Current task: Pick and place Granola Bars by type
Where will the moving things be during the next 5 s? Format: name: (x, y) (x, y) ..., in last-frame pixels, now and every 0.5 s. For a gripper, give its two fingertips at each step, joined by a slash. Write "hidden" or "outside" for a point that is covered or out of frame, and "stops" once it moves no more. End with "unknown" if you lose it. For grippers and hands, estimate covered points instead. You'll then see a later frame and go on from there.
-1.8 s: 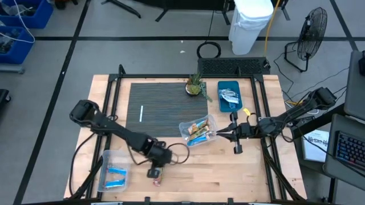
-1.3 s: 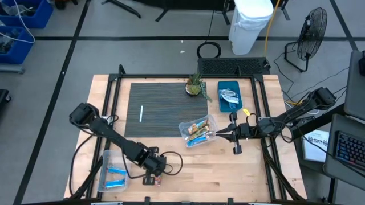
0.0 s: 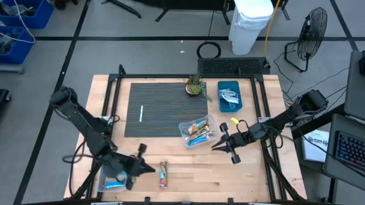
robot's left gripper: (156, 171)/(156, 171) (146, 145)/(146, 145) (143, 135)/(143, 135) (142, 132)/(142, 132) (144, 131)/(144, 131) (144, 128)/(144, 129) stops
robot's right gripper: (211, 148)/(211, 147) (211, 144)/(211, 144) (210, 143)/(209, 142) (209, 143)/(209, 143) (209, 143)/(209, 143) (185, 161)/(185, 160) (173, 176)/(170, 172) (168, 173)/(165, 164) (165, 173)/(162, 164) (163, 175)/(160, 168) (160, 172)/(160, 171)

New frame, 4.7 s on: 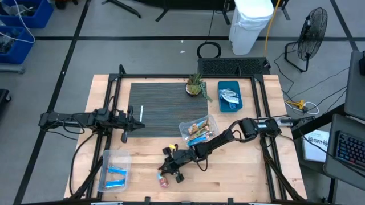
colorful wrapped granola bar: (163, 177) (166, 181) (172, 190) (164, 163) (157, 137) (156, 122) (157, 115) stops
robot's left gripper: (145, 126)/(145, 127) (145, 126)/(145, 127) (145, 126)/(145, 127) (142, 122)/(142, 123) (143, 125)/(142, 125) (145, 129)/(145, 130) (150, 120)/(150, 125) (152, 118)/(152, 122) (157, 119)/(157, 124) (159, 119)/(159, 124) (159, 119)/(159, 120)
robot's right gripper: (162, 173)/(160, 170) (158, 177)/(158, 177) (165, 185)/(164, 185) (157, 176)/(157, 176) (153, 132)/(153, 132) (158, 116)/(158, 116) (159, 108)/(159, 108) stops

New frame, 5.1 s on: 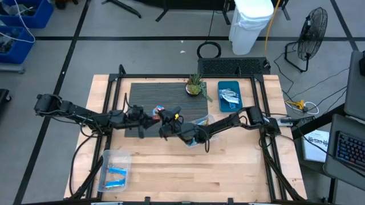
colorful wrapped granola bar: (157, 114) (157, 114) (154, 134) (137, 147) (112, 171) (110, 172) stops
robot's left gripper: (159, 120)/(159, 120) (159, 122)/(159, 123) (152, 142)/(152, 143) (134, 157)/(134, 157) (110, 168)/(111, 169) (105, 172)/(105, 173) (104, 173)/(107, 175) (119, 171)/(120, 175) (134, 146)/(135, 150) (133, 126)/(135, 129) (133, 123)/(134, 126)
robot's right gripper: (159, 109)/(159, 108) (169, 110)/(172, 105) (195, 114)/(203, 107) (211, 112)/(219, 106) (211, 112)/(219, 106) (211, 112)/(219, 106) (211, 112)/(219, 106) (211, 113)/(219, 107) (211, 118)/(219, 111) (212, 117)/(221, 111) (215, 117)/(223, 110)

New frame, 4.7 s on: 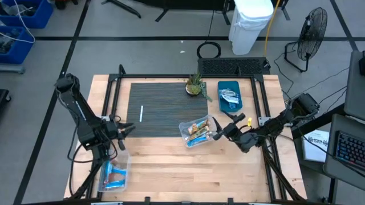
robot's left gripper: (134, 124)/(135, 127) (133, 124)/(133, 128) (130, 154)/(129, 159) (132, 155)/(129, 159) (140, 143)/(138, 147) (143, 131)/(142, 135) (143, 127)/(142, 131) (143, 123)/(142, 127) stops
robot's right gripper: (214, 117)/(222, 111) (217, 116)/(224, 110) (217, 117)/(224, 110) (217, 117)/(224, 109) (217, 125)/(221, 116) (223, 132)/(224, 122) (228, 131)/(228, 121) (231, 131)/(231, 123) (231, 125)/(231, 118) (230, 123)/(230, 116) (230, 123)/(229, 115)

